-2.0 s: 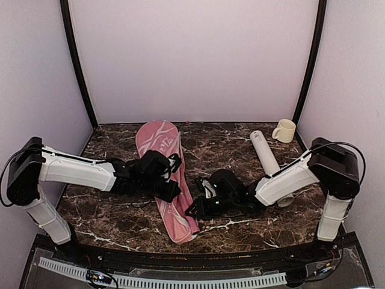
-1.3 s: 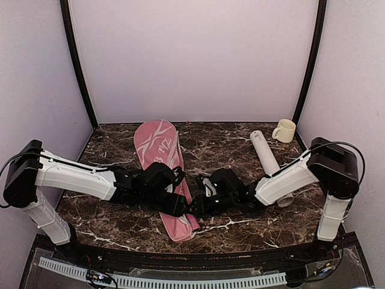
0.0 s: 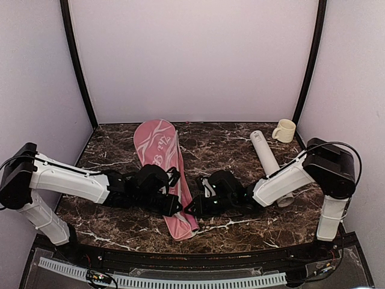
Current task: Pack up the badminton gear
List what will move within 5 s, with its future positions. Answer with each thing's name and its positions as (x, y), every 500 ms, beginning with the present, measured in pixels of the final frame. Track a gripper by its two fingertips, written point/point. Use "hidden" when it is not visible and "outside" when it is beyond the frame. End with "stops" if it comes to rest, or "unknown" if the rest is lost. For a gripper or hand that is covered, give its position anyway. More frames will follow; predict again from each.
pink racket bag: (165, 173) (165, 172) (164, 171) (165, 174) (165, 177) (165, 177) (168, 181) (172, 188) (172, 194) stops
robot's left gripper: (181, 209)/(182, 209) (183, 207)/(184, 207) (182, 206)/(183, 206) (183, 209)/(184, 210) (167, 204)/(179, 208) (156, 186)/(169, 187) (156, 188)/(167, 188) (164, 188)/(173, 189) (164, 181)/(176, 183) (162, 166)/(180, 172) (176, 178)/(194, 191)
robot's right gripper: (186, 210)/(190, 210) (184, 209)/(188, 210) (181, 209)/(185, 210) (183, 198)/(193, 199) (189, 178)/(201, 179) (181, 183)/(192, 183) (181, 185)/(182, 185) (185, 202)/(185, 202) (171, 212)/(177, 210) (201, 191)/(216, 189) (217, 181)/(233, 181)

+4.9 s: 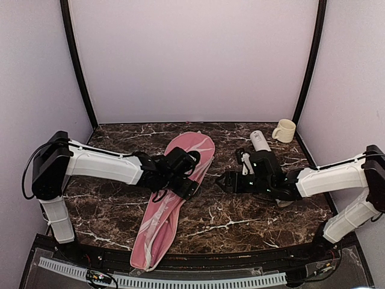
pink racket bag: (172, 194) (172, 194) (174, 193) (174, 193) (172, 196) (169, 200) (167, 205) (167, 205) (167, 205) (172, 204) (179, 203)
robot's left gripper: (176, 176)/(195, 188) (173, 184)/(192, 199) (180, 192)/(183, 195) (175, 191)/(176, 192) (167, 193)/(168, 194) (168, 197)/(169, 198) (169, 197)/(170, 198) (170, 197)/(170, 198) (169, 197)/(170, 198) (179, 199)/(181, 201) (199, 164)/(211, 170)
robot's right gripper: (217, 180)/(233, 181) (220, 178)/(235, 181) (223, 177)/(238, 181) (233, 170)/(248, 175) (236, 168)/(248, 173) (231, 166)/(237, 170) (227, 162)/(229, 166) (226, 163)/(227, 164) (224, 164)/(224, 164) (205, 187)/(206, 187) (207, 188)/(208, 188)

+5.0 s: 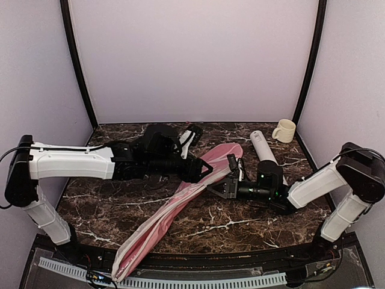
pink racket bag: (179, 203) (180, 201) (181, 201) (179, 201) (171, 191) (167, 184) (154, 181) (147, 183) (148, 187) (176, 190) (176, 190)
robot's left gripper: (199, 164)/(211, 170) (208, 168)/(219, 173) (214, 175)/(217, 177) (211, 172)/(212, 172) (197, 153)/(197, 153) (178, 139)/(178, 139) (154, 132)/(155, 132) (133, 142)/(134, 142) (131, 150)/(132, 150) (158, 161)/(163, 162) (153, 154)/(170, 158)
robot's right gripper: (207, 188)/(208, 188) (209, 189)/(209, 189) (210, 189)/(210, 189) (208, 188)/(209, 188) (190, 186)/(190, 186) (180, 197)/(180, 197) (179, 216)/(179, 216) (197, 235)/(197, 235) (219, 215)/(220, 215) (246, 196)/(249, 197) (240, 171)/(262, 175)

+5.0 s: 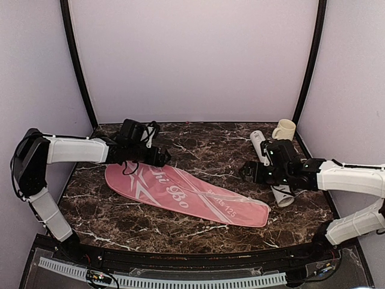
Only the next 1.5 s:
robot's left gripper: (153, 154)/(170, 158) (109, 142)/(127, 139) (73, 162)/(93, 156) (80, 158)/(101, 156)
robot's right gripper: (240, 171)/(262, 175) (280, 146)/(298, 154) (303, 154)/(322, 162) (302, 152)/(322, 159)

